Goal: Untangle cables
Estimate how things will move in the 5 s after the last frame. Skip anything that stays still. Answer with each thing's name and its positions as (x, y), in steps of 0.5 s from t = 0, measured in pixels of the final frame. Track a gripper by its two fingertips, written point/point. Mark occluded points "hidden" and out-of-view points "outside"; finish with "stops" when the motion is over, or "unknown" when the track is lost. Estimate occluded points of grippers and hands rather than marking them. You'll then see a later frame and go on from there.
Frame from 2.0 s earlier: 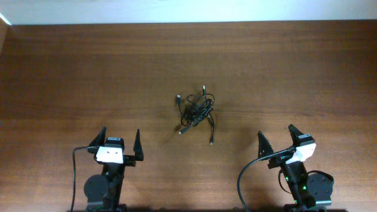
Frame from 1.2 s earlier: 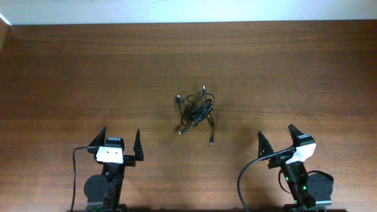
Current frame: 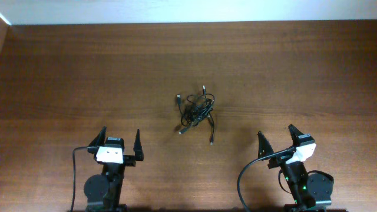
robot's left gripper: (106, 128)/(138, 130) (106, 128)/(138, 130) (106, 128)/(138, 130) (106, 128)/(138, 130) (106, 128)/(138, 130) (103, 126)/(136, 128) (118, 121)/(150, 132) (121, 82)/(150, 93) (143, 73)/(164, 73) (182, 94)/(197, 91) (194, 103)/(194, 103)
robot's right gripper: (261, 132)/(289, 126) (261, 132)/(289, 126) (261, 132)/(289, 126) (261, 132)/(289, 126) (262, 132)/(290, 126) (296, 126)/(326, 131) stops

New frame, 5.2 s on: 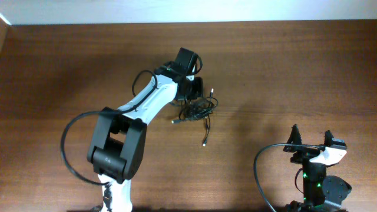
tangled black cable bundle: (199, 111) (200, 104) (202, 98) (197, 87) (182, 79) (199, 82) (202, 85) (211, 84) (220, 84) (228, 87) (233, 95)
robot's left gripper: (196, 95)/(196, 95) (200, 58)/(200, 58) (204, 61)/(204, 61) (201, 42)/(201, 42) (185, 40)/(185, 40) (201, 44)/(201, 44) (209, 49)/(209, 49) (176, 52)/(176, 52) (162, 62)/(184, 68) (210, 60)/(225, 66) (218, 78)/(227, 75)
robot's right gripper: (296, 126)/(326, 131) (296, 126)/(326, 131) (264, 140)/(284, 128) (265, 87)/(269, 79) (229, 81)/(240, 79) (210, 82)/(221, 88) (211, 87)/(214, 89) (215, 84)/(215, 84) (237, 72)/(237, 72) (236, 73)/(236, 73) (237, 76)/(237, 76)

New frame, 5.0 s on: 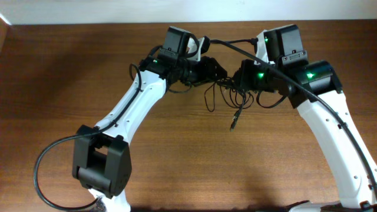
tangled black cable bundle: (233, 95) (227, 92) (249, 86) (249, 88) (246, 75) (197, 61) (137, 48) (181, 65) (188, 63) (185, 64) (154, 69)
robot's left gripper: (218, 78)/(227, 75) (222, 70)/(222, 70) (220, 72)/(234, 64) (243, 84)/(251, 74) (243, 62)/(243, 62) (203, 54)/(203, 54) (145, 39)/(145, 39) (172, 47)/(172, 47) (184, 51)/(184, 51) (152, 51)/(152, 51) (115, 59)/(115, 59)
robot's right gripper: (237, 76)/(237, 76) (241, 76)/(241, 76) (259, 71)/(259, 71) (258, 72)/(259, 72) (257, 75)/(257, 75) (261, 79)/(261, 79) (270, 82)/(277, 86) (212, 65)/(223, 66) (194, 66)/(200, 68) (217, 59)/(218, 59) (302, 44)/(302, 44)

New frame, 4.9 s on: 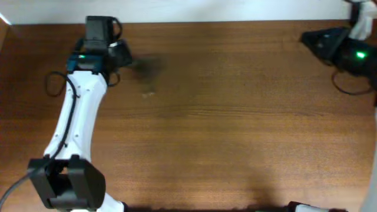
tangled black cable bundle: (148, 71) (178, 62) (194, 72) (176, 73) (192, 83) (201, 86) (216, 90) (230, 89) (231, 87) (238, 92) (231, 95)
robot's left gripper: (120, 55)/(120, 55) (167, 45)/(167, 45) (187, 49)/(187, 49) (173, 42)/(173, 41) (188, 48)/(189, 45) (176, 57)/(187, 54) (198, 86)/(206, 88) (221, 86)/(225, 88) (229, 83)/(229, 83) (180, 79)/(180, 79) (174, 47)/(185, 51)
robot's right gripper: (302, 37)/(302, 37) (251, 53)/(263, 58) (204, 65)/(219, 68) (186, 67)/(201, 68) (186, 59)/(189, 58) (200, 58)/(200, 58) (199, 61)/(199, 61) (200, 61)/(200, 61) (207, 61)/(207, 61) (258, 67)/(258, 68) (212, 79)/(212, 79)

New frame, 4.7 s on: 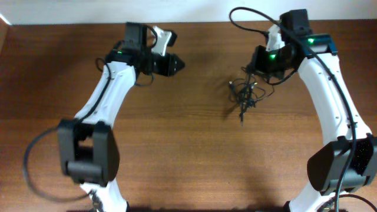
tangled black cable bundle: (247, 95) (220, 95) (230, 86) (235, 83) (229, 68) (220, 50) (219, 50) (199, 47) (171, 42) (192, 53) (210, 62)
robot's left gripper: (179, 62)/(185, 64) (171, 48)/(185, 53) (211, 57)/(231, 70) (228, 83)/(247, 92) (234, 83)/(234, 83) (222, 53)/(222, 53) (229, 57)/(229, 57) (212, 47)/(212, 47) (167, 32)/(167, 32) (207, 52)/(207, 51) (220, 52)/(220, 51)
robot's right gripper: (244, 70)/(244, 70) (213, 77)/(215, 77) (245, 67)/(259, 73) (261, 65)/(277, 72) (259, 66)/(277, 73) (232, 60)/(248, 63) (231, 52)/(239, 55) (246, 61)/(247, 61) (274, 64)/(279, 67) (216, 61)/(231, 62) (218, 60)/(234, 62)

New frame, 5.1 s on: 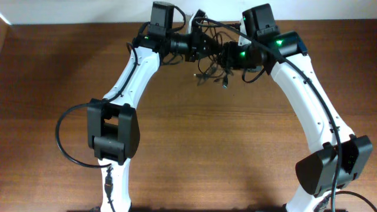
tangled black cable bundle: (212, 61) (226, 54) (232, 47) (206, 68) (196, 77) (208, 71) (217, 81) (211, 67) (155, 73) (194, 69) (196, 72)
robot's left gripper: (224, 49)/(224, 48) (231, 43)/(231, 43) (213, 40)/(213, 33) (190, 33)/(190, 33) (156, 58)/(156, 58) (196, 42)/(196, 42) (216, 46)/(216, 46) (167, 54)/(167, 54) (139, 50)/(139, 50) (177, 40)/(177, 40) (185, 43)/(185, 43)
robot's right gripper: (219, 60)/(235, 62) (235, 58)/(235, 58) (249, 58)/(250, 59) (268, 70)/(268, 70) (294, 77)/(309, 85) (217, 61)/(234, 67) (219, 67)/(220, 68) (235, 61)/(235, 61) (295, 53)/(298, 55) (216, 59)/(227, 62) (195, 64)/(206, 69)

